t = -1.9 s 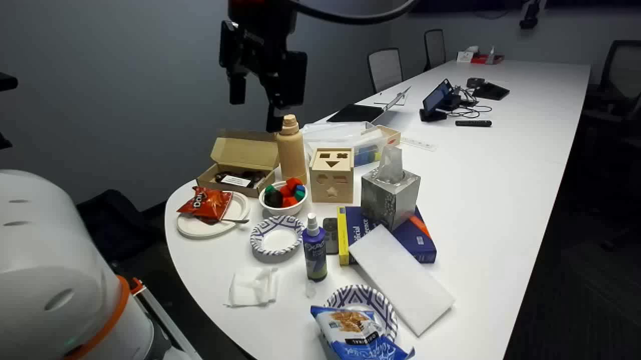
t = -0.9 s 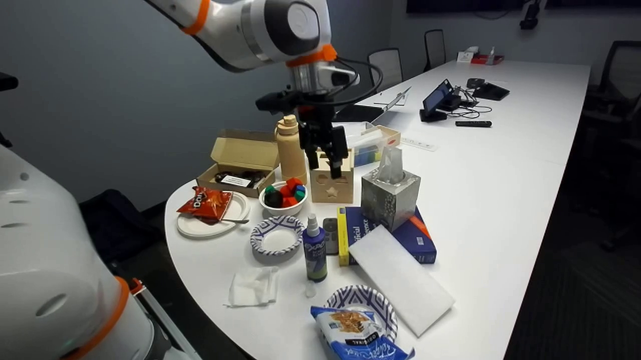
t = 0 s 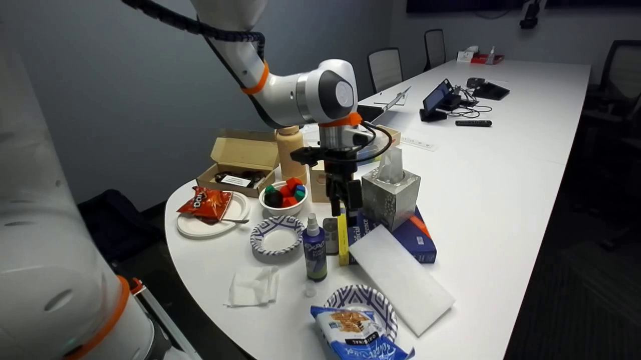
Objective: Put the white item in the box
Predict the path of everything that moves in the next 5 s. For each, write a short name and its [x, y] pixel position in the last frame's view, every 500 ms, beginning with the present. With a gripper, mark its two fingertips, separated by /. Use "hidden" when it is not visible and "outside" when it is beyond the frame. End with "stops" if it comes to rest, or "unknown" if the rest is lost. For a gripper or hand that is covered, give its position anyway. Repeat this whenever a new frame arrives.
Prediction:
white foam sheet: [401, 278] [402, 281] [404, 283] [406, 286] [406, 286] [405, 261] [370, 194] [317, 116] [277, 116] [249, 153] [223, 150]
gripper: [353, 226]/[338, 217] [371, 233]/[355, 223] [384, 246]/[367, 237] [380, 249]/[372, 245] [375, 246]/[373, 245] [379, 221]/[377, 220] [348, 157]/[346, 157] [296, 74]/[294, 73] [267, 85]/[264, 83] [246, 130]/[244, 128] [222, 132]/[220, 128]

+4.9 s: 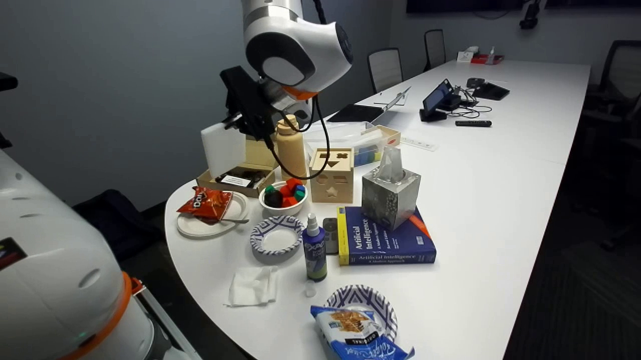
white foam sheet: [224, 149] [213, 157] [203, 151] [202, 149] [204, 158] [211, 161] [218, 161] [225, 164] [227, 171] stops
gripper: [227, 129]/[225, 126] [219, 139]/[217, 136] [208, 137]/[206, 134] [212, 138]/[211, 135] [214, 148]/[213, 145] [221, 151]/[220, 149] [227, 154]/[226, 151] [243, 164]/[233, 149] [262, 170]/[244, 152] [251, 167]/[232, 150] [193, 170]/[173, 150]

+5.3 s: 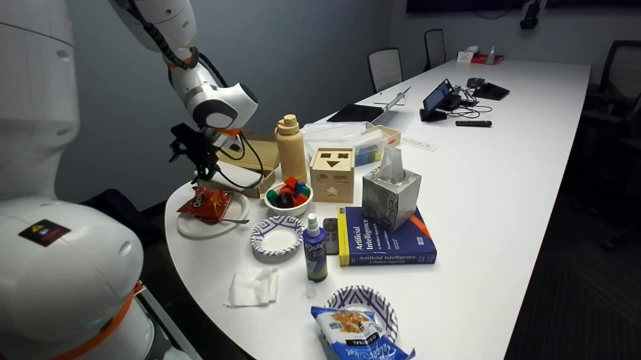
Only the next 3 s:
gripper: [192, 182]/[172, 163] [207, 187]/[185, 172] [218, 184]/[194, 174] [227, 185]/[203, 177] [231, 185]/[207, 178] [237, 185]/[213, 179] [227, 169]/[202, 164]

